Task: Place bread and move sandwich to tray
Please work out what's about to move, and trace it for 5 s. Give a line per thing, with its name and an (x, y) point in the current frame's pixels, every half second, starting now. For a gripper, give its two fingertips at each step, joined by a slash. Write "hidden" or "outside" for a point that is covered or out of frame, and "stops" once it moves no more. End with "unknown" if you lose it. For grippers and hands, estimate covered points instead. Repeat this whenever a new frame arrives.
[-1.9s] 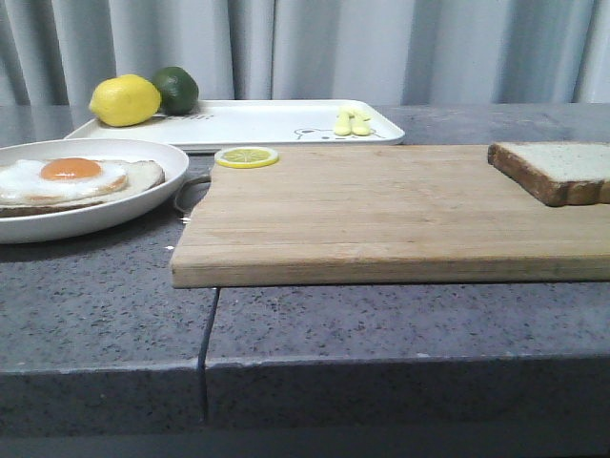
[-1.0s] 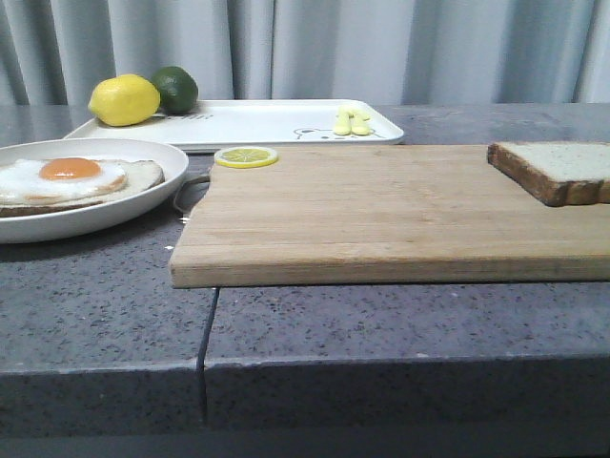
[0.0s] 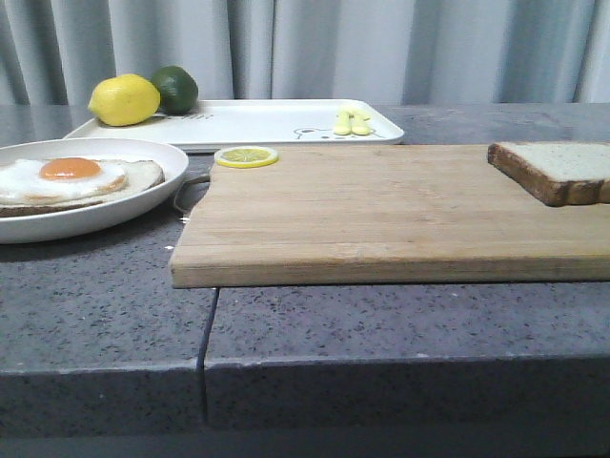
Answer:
plain bread slice: (562, 173) (562, 173) (562, 173) (562, 173) (571, 105) (405, 41) (227, 22) (100, 62) (69, 97) (72, 130) (73, 150)
robot's right gripper: outside outside outside outside outside outside outside (154, 6)/(167, 23) (120, 95)/(134, 110) (117, 116)/(140, 140) (146, 87)/(187, 130)

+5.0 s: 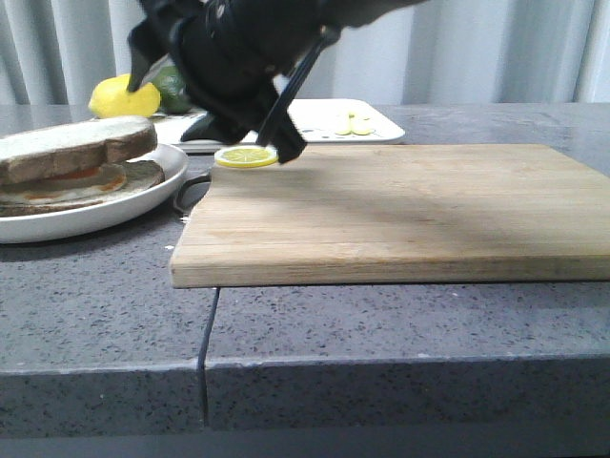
robot's right gripper: (146, 87)/(187, 130) outside outside outside outside stops

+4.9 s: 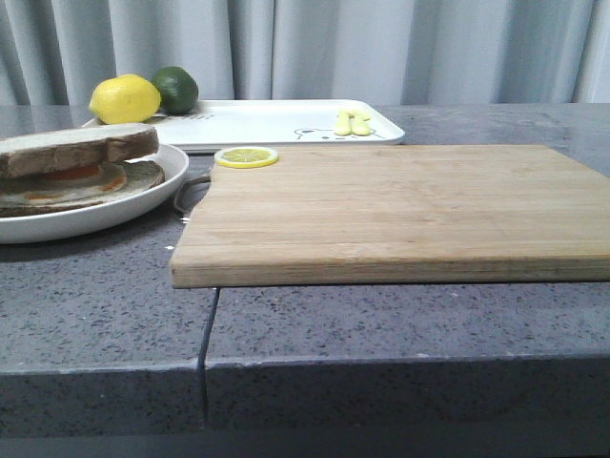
plain bread slice: (74, 150) (74, 150) (74, 150) (74, 150) (62, 148) (71, 93) (100, 16) (162, 14) (214, 44) (232, 73) (237, 86)
round white plate: (69, 191) (69, 191) (69, 191) (69, 191) (66, 191) (80, 140) (105, 48) (168, 43) (221, 73) (237, 100) (242, 113)
fried egg: (60, 180) (60, 180) (60, 180) (60, 180) (56, 180) (72, 127) (102, 33) (169, 32) (225, 65) (239, 93) (244, 105)
egg-topped bread slice: (71, 191) (71, 191) (71, 191) (71, 191) (68, 191) (81, 139) (108, 45) (172, 42) (226, 73) (241, 100) (245, 112)
robot's left gripper: outside outside outside outside outside outside outside outside (182, 32)/(183, 31) (198, 49)/(199, 48) (205, 77)/(206, 76)

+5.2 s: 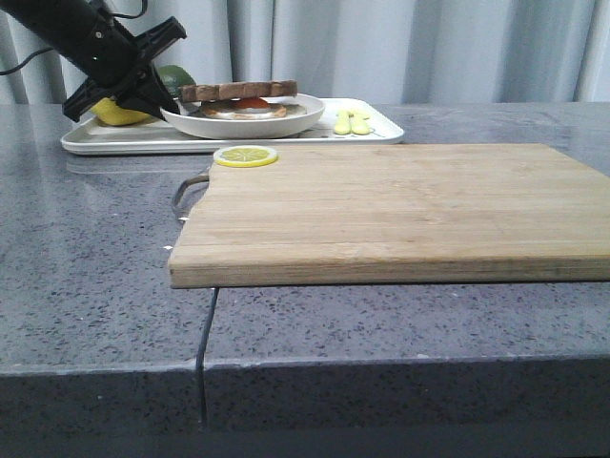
robot's left gripper: (206, 78)/(207, 78) (208, 84)/(209, 83) (208, 86)/(210, 85) (196, 93)/(211, 79) (183, 66)/(199, 53) outside outside outside outside outside outside

